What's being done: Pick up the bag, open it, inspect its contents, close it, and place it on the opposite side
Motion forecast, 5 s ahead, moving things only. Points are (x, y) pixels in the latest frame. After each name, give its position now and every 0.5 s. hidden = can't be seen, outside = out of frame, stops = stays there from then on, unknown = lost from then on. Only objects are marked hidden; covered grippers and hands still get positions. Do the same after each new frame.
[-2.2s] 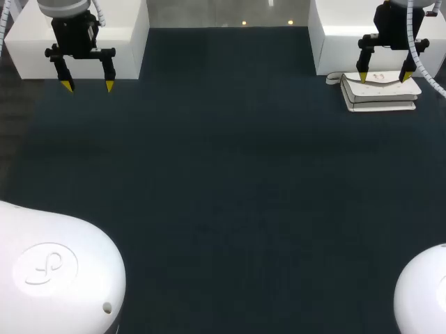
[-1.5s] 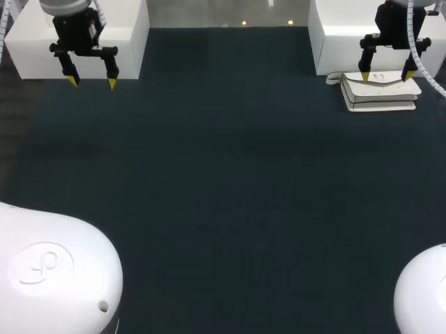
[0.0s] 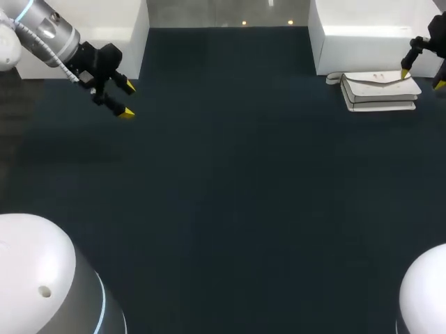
white handbag: (380, 91) (380, 91) (380, 91) (380, 91) (379, 91) (378, 92) (376, 93) (366, 95) (354, 97) (352, 97) (339, 99)
robot's left gripper: (129, 100) (137, 102) stops
robot's right gripper: (421, 80) (425, 81) (427, 81) (423, 83) (418, 84) (414, 87) (411, 89) (402, 89) (387, 87) (387, 87) (376, 86)

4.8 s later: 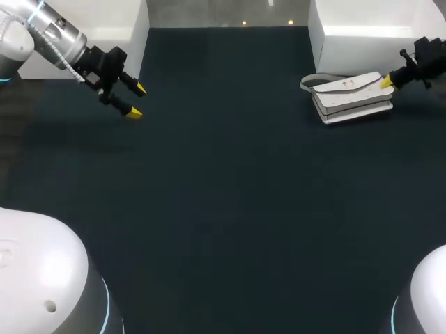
white handbag: (351, 97) (321, 102) (293, 116) (286, 122) (286, 122) (286, 122) (285, 123) (282, 124) (272, 125) (264, 126) (245, 131)
robot's right gripper: (386, 87) (356, 90) (326, 107) (321, 112) (327, 110) (324, 110) (321, 114) (317, 117) (307, 123) (299, 124) (279, 127)

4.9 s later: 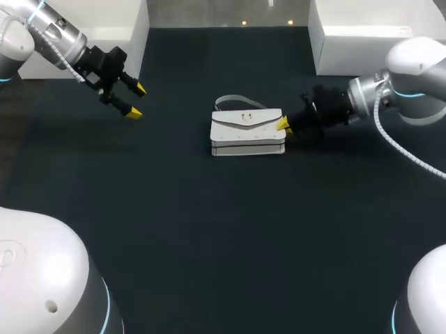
white handbag: (248, 131) (234, 127) (228, 125) stops
robot's left gripper: (138, 102) (138, 102) (138, 101) (138, 101) (138, 101) (138, 102) (139, 102) (144, 92) (153, 89) (156, 92) (166, 94)
robot's right gripper: (282, 128) (268, 123) (261, 122) (259, 121) (272, 113) (270, 112) (270, 116) (262, 115) (259, 121) (261, 125) (253, 132)

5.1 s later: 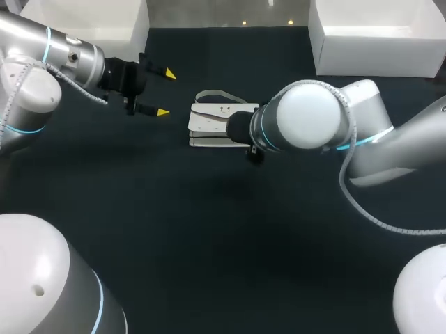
robot's left gripper: (168, 93) (179, 92) (185, 96) (186, 97) (186, 96) (190, 101) (195, 109) (204, 111) (210, 113) (211, 111) (211, 104)
robot's right gripper: (254, 133) (249, 131) (248, 129) stops

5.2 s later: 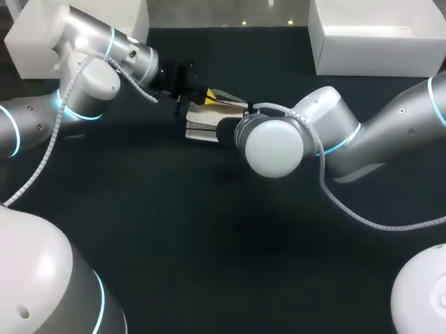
white handbag: (222, 120) (223, 121) (224, 121) (224, 122) (224, 121) (224, 119) (224, 116) (221, 104) (219, 99) (218, 93) (217, 89)
robot's left gripper: (210, 97) (207, 86) (207, 95) (213, 96) (216, 95) (217, 94) (217, 91) (214, 77) (211, 62) (207, 58) (208, 54)
robot's right gripper: (246, 127) (247, 128) (247, 128) (247, 128) (247, 128) (247, 128) (248, 127) (253, 117) (256, 102) (256, 91) (250, 76)

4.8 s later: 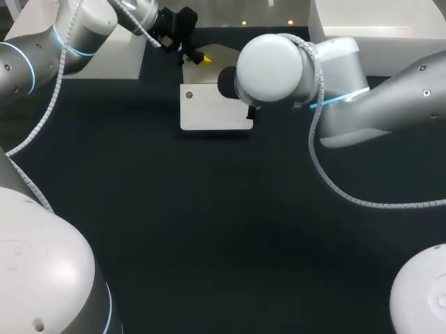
robot's right gripper: (253, 88) (247, 70) (243, 70) (241, 74) (240, 78) (240, 80) (240, 77) (240, 78) (240, 84) (242, 90) (242, 93)

